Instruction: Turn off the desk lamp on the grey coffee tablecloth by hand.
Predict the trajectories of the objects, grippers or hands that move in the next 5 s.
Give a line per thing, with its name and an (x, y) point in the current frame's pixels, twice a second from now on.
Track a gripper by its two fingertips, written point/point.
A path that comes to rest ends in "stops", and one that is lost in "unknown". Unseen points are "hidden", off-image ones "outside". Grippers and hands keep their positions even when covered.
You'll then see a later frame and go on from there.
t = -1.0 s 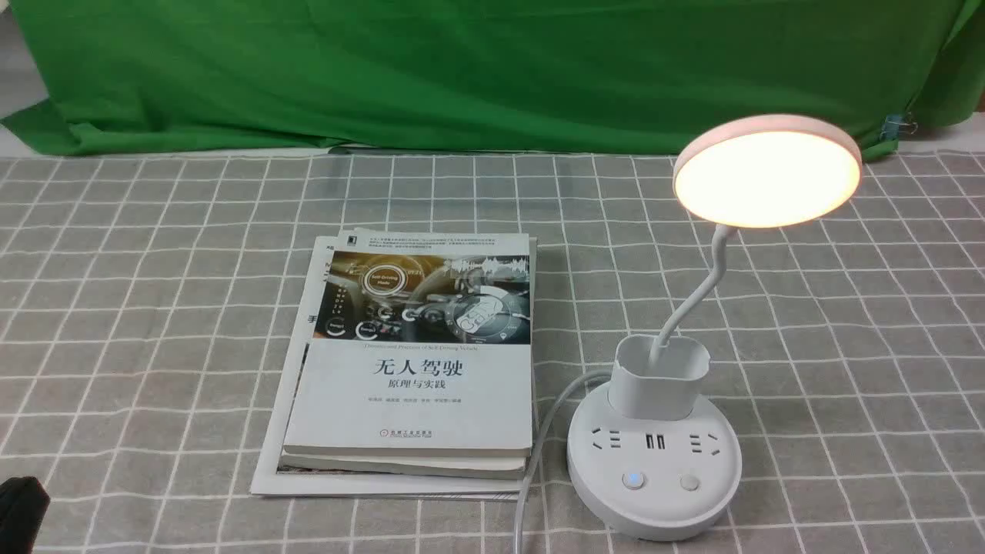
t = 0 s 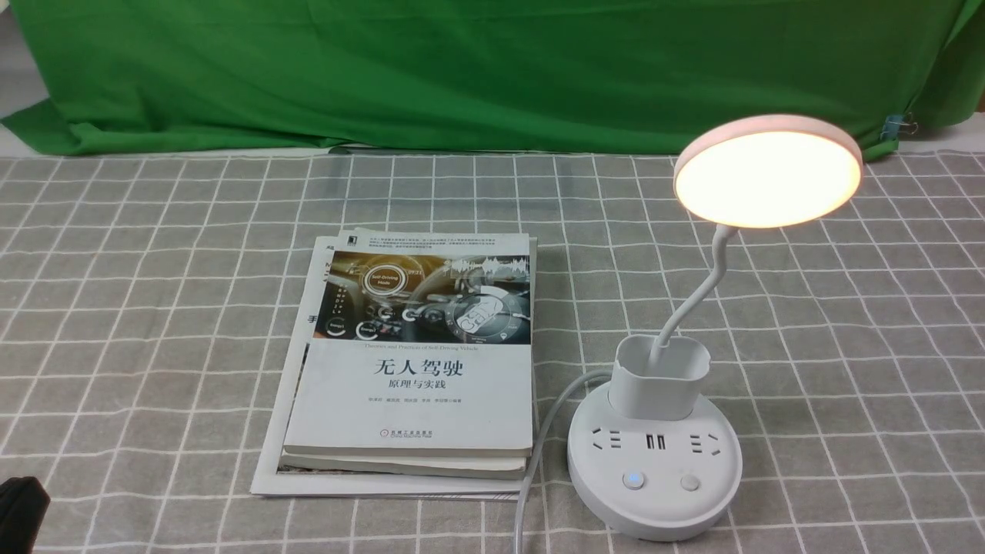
robot's right gripper: outside outside (861, 366)/(890, 361) (767, 524)/(770, 521) (718, 461)/(721, 460) (695, 477)/(698, 476) (697, 472)/(700, 471) (694, 442)/(698, 441) (697, 459)/(703, 457) (697, 461)/(703, 460) (707, 471)/(717, 469)

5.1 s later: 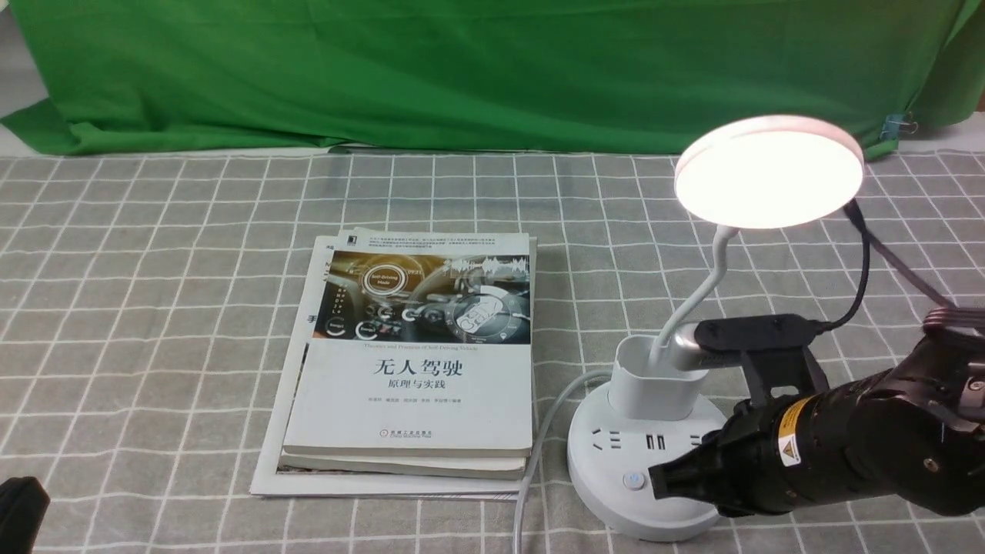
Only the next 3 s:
robot's right gripper: (705, 485)/(714, 483) (711, 456)/(714, 456) (867, 461)/(870, 460) (851, 540)/(854, 538) (863, 507)/(868, 502) outside outside

